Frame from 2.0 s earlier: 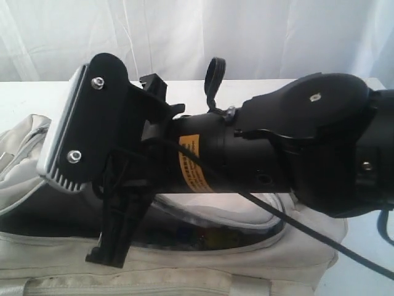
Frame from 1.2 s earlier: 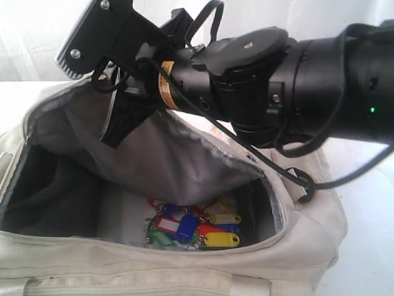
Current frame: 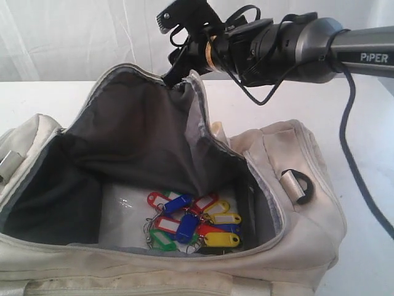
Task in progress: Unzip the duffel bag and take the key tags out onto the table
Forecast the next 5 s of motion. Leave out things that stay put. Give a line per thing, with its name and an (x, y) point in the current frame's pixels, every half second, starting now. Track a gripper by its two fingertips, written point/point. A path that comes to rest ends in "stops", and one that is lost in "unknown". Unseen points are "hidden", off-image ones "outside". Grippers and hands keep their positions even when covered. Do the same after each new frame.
ring of colourful key tags: (193, 222) (193, 222) (193, 222) (193, 222) (193, 222) (193, 222) (192, 223) (191, 223) (171, 209) (159, 181) (162, 149)
robot's right gripper: (169, 64)/(194, 44) (124, 4)/outside (105, 99)/(119, 90) (124, 140)/(147, 121) (149, 192)/(171, 174) (137, 229)/(158, 207) (152, 227)/(172, 202) (160, 222)/(171, 208) (154, 185)/(164, 172) (152, 172)/(156, 168) (150, 149)/(154, 144)

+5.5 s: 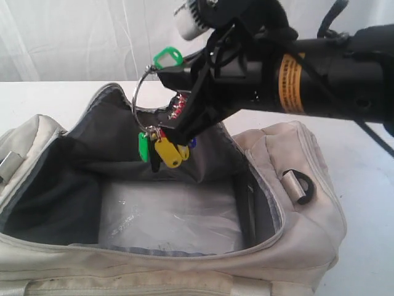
beige duffel bag: (167, 208) (167, 208) (167, 208) (167, 208) (167, 208) (160, 207) (140, 207) (121, 211) stops
ring of colourful key tags: (165, 117) (194, 62) (269, 65) (393, 102) (366, 125) (381, 147) (387, 171) (368, 205) (331, 230) (303, 239) (294, 243)
robot's left gripper: outside outside outside outside (12, 157)/(31, 155) (11, 157)/(15, 158) outside outside outside outside outside
robot's right gripper: (159, 78)/(164, 74) outside outside outside outside outside outside outside (340, 199)/(346, 195) (314, 213)/(320, 209) (305, 227)/(310, 223)

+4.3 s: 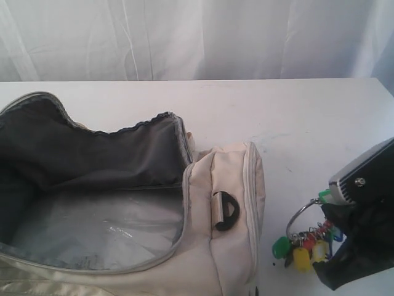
ring of colourful key tags: (309, 236) (293, 244) (294, 243) (294, 237) stops
robot's left gripper: outside outside outside outside outside outside outside outside outside outside (7, 250)/(8, 248)
robot's right gripper: (323, 209)/(329, 205) (307, 221)/(311, 218) (303, 215)/(308, 212) (311, 210)/(349, 195) (337, 146)/(386, 137) outside outside (361, 253)/(361, 253) (349, 259)/(349, 259) (350, 245)/(350, 245) (352, 229)/(352, 229)

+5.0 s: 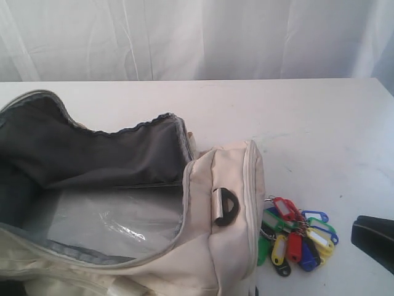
beige duffel bag: (120, 208) (113, 204) stops
robot's left gripper: (7, 250)/(8, 248) outside outside outside outside outside outside outside outside outside outside
robot's right gripper: (352, 229)/(352, 229) (353, 224)/(353, 224) (349, 258)/(349, 258) (337, 282)/(337, 282) (367, 179)/(367, 179) stops

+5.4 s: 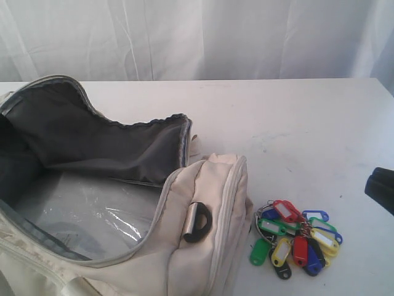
robot's right gripper: (367, 179)/(367, 179) (377, 168)/(377, 168) outside outside outside outside outside outside outside stops

